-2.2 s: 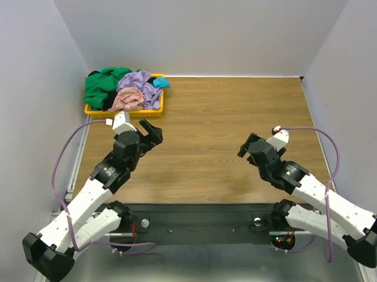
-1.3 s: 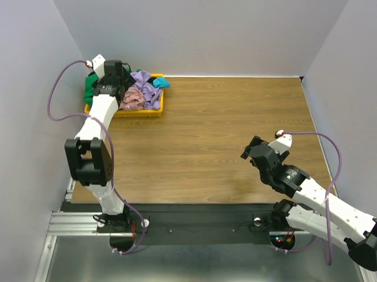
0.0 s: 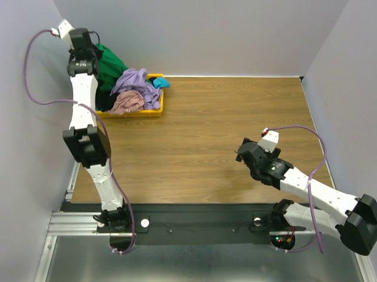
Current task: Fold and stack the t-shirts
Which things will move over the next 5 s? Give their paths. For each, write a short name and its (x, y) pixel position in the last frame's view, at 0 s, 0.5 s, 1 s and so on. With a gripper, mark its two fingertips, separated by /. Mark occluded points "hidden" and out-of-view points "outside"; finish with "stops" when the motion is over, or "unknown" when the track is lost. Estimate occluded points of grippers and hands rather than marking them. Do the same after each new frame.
green t-shirt: (108, 69) (100, 44) (173, 85) (211, 140) (206, 157) (206, 157) (202, 153) (203, 135) (202, 129) (201, 136) (204, 140)
robot's left gripper: (93, 53)/(94, 52) (70, 1)/outside (175, 53)/(178, 53) (180, 106)/(201, 99) (147, 157)/(165, 148) (154, 156)/(168, 149) (163, 150)/(163, 150) (148, 112)/(148, 112) (118, 99)/(118, 99) (160, 107)/(160, 107) (167, 113)/(171, 111)
robot's right gripper: (243, 152)/(263, 158) (242, 152)/(263, 158) (243, 144)/(262, 151) (241, 147)/(261, 155) (233, 173)/(253, 178) (238, 187)/(255, 193) (246, 176)/(246, 176) (267, 120)/(267, 120) (312, 95)/(312, 95) (265, 98)/(265, 98) (271, 111)/(271, 111)

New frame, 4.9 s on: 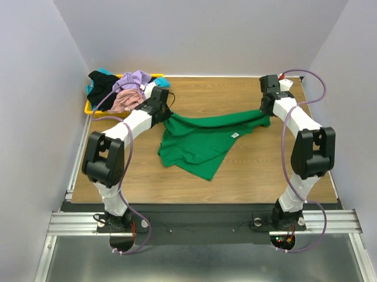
green t-shirt: (204, 140) (204, 138) (204, 137) (204, 137) (205, 137) (206, 136) (207, 136) (212, 139) (221, 140) (224, 128) (230, 123)
robot's left gripper: (167, 115)/(167, 115) (157, 119)/(174, 111) (152, 165)/(167, 157) (166, 160)/(166, 160) (170, 150)/(170, 150) (172, 133)/(172, 133) (167, 115)/(167, 115) (128, 112)/(128, 112) (133, 140)/(133, 140) (118, 109)/(118, 109) (96, 115)/(96, 115)
robot's right gripper: (271, 112)/(271, 112) (259, 108)/(276, 116) (249, 135)/(266, 143) (249, 137)/(265, 144) (225, 151)/(242, 154) (200, 175)/(214, 174) (225, 167)/(225, 167) (294, 123)/(294, 123) (288, 131)/(288, 131) (316, 86)/(316, 86) outside

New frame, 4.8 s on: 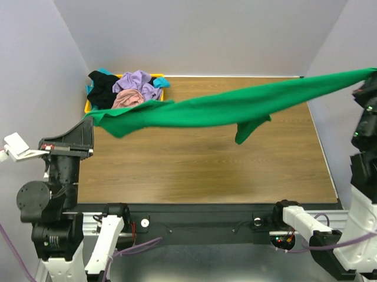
green t-shirt: (226, 106) (237, 147) (222, 157) (218, 159) (218, 159) (218, 159) (218, 159) (218, 159) (216, 160) (213, 128) (210, 133)
robot's left gripper: (92, 110)/(92, 110) (118, 114)/(118, 114) (138, 142)/(138, 142) (138, 136)/(138, 136) (138, 139)/(138, 139) (138, 139)/(138, 139) (138, 139)/(138, 139) (137, 138)/(137, 138) (137, 134)/(137, 134) (112, 92)/(112, 92) (49, 91)/(49, 91)
robot's right gripper: outside (340, 68)/(340, 68) (276, 118)/(276, 118) (260, 113)/(279, 119) (217, 176)/(236, 176) (226, 183)/(243, 186) (234, 186)/(242, 188) (238, 186)/(238, 186) (239, 158)/(239, 158) (292, 92)/(292, 92) (363, 77)/(363, 77)

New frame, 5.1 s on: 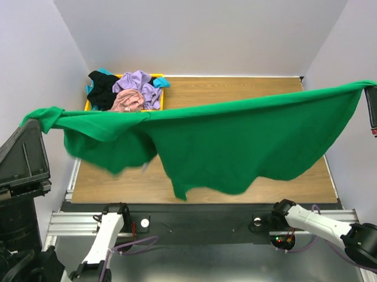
green t-shirt: (209, 139) (192, 153) (215, 157) (225, 143) (226, 136) (226, 140) (226, 142) stops
robot's left gripper: (37, 99)/(37, 99) (95, 66)/(95, 66) (153, 90)/(153, 90) (178, 74)/(178, 74) (179, 77)/(179, 77) (176, 99)/(176, 99) (178, 109)/(178, 109) (176, 121)/(176, 121) (172, 139)/(182, 132) (172, 120)/(188, 111) (175, 126)/(190, 119)
robot's right gripper: (366, 79)/(366, 79) (299, 85)/(299, 85) (288, 112)/(288, 112) (292, 103)/(292, 103) (288, 100)/(288, 100) (290, 107)/(290, 107) (292, 109)/(292, 109) (292, 110)/(292, 110) (283, 126)/(295, 130) (259, 110)/(278, 116) (191, 144)/(205, 140)

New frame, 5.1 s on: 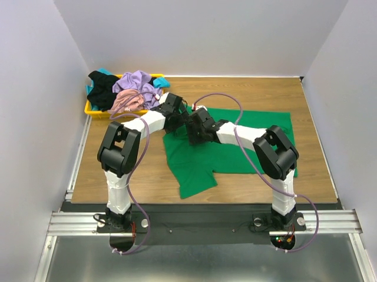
robot's left gripper: (174, 128)/(189, 121) (174, 128)/(188, 120) (174, 128)/(187, 120) (174, 128)/(187, 120) (172, 127)/(186, 119) (169, 126)/(182, 118) (169, 126)/(182, 118) (169, 128)/(180, 121) (165, 129)/(177, 123) (167, 124)/(182, 118) (181, 112)/(196, 108)
robot's right gripper: (192, 141)/(204, 138) (197, 136)/(203, 134) (199, 131)/(199, 131) (200, 132)/(200, 132) (198, 127)/(198, 127) (197, 125)/(198, 125) (203, 123)/(203, 123) (200, 131)/(211, 128) (204, 129)/(224, 127) (257, 130)/(277, 137) (265, 115)/(282, 123)

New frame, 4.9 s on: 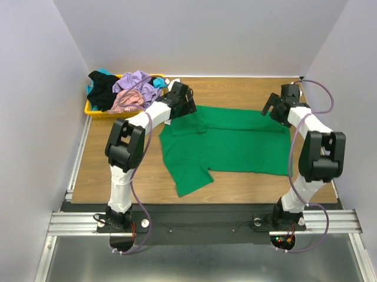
green t-shirt: (223, 143) (228, 140) (229, 136) (229, 136) (229, 136) (229, 136) (229, 136) (229, 135) (230, 133) (232, 130) (233, 126)
robot's left gripper: (180, 114)/(194, 109) (182, 111)/(196, 108) (183, 105)/(197, 101) (181, 132)/(199, 129) (178, 190)/(195, 190) (196, 184)/(196, 184) (196, 183)/(196, 183) (195, 174)/(195, 174) (198, 161)/(198, 161) (203, 144)/(203, 144) (202, 124)/(202, 124)
robot's right gripper: (265, 115)/(282, 123) (268, 112)/(283, 120) (269, 107)/(284, 116) (276, 129)/(291, 142) (279, 141)/(294, 155) (282, 146)/(296, 161) (282, 155)/(295, 171) (282, 154)/(293, 168) (287, 160)/(288, 161) (285, 148)/(285, 148) (284, 138)/(284, 138)

